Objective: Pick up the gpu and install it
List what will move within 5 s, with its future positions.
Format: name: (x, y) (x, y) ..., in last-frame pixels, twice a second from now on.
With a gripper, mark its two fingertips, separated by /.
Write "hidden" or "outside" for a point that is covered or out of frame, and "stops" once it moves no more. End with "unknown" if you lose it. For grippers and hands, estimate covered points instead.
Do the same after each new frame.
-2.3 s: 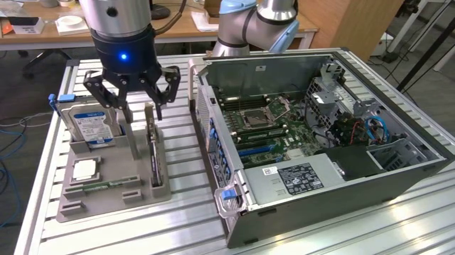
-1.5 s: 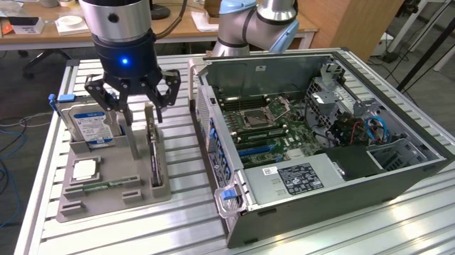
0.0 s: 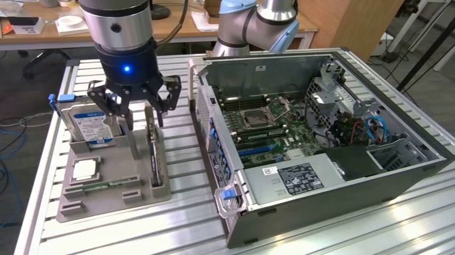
gripper: (160, 125)/(133, 127) (160, 126)/(133, 129) (161, 127)/(134, 130) (161, 129)/(134, 132) (161, 131)/(135, 134) (162, 133)/(135, 136) (162, 135)/(136, 138) (162, 136)/(136, 139) (162, 138)/(137, 141) stops

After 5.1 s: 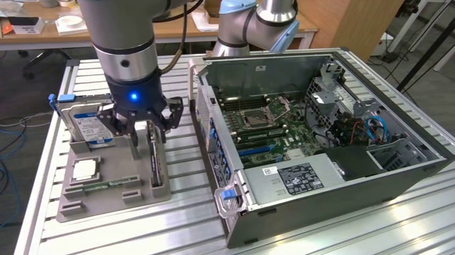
gripper: (163, 141)/(137, 144) (163, 143)/(138, 146) (163, 145)/(138, 148) (164, 148)/(139, 151) (164, 150)/(140, 153) (165, 151)/(140, 154) (165, 151)/(140, 154) (165, 152)/(141, 155) stops

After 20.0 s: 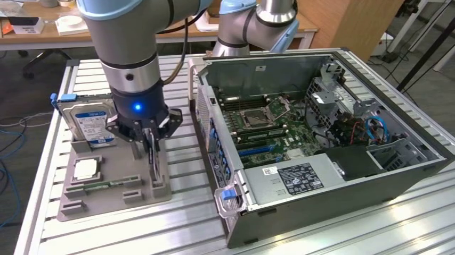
graphics card: (153, 147) (152, 146) (152, 144) (151, 143) (151, 143) (151, 143) (151, 142) (151, 141) (150, 140) stops
gripper: (157, 149)/(148, 150) (156, 147)/(148, 148) (156, 145)/(148, 146) (156, 144)/(147, 145) (156, 144)/(147, 145) (156, 144)/(147, 145) (156, 143)/(147, 144) (156, 142)/(147, 144) (155, 141)/(147, 142) (155, 140)/(146, 141) (155, 137)/(146, 138)

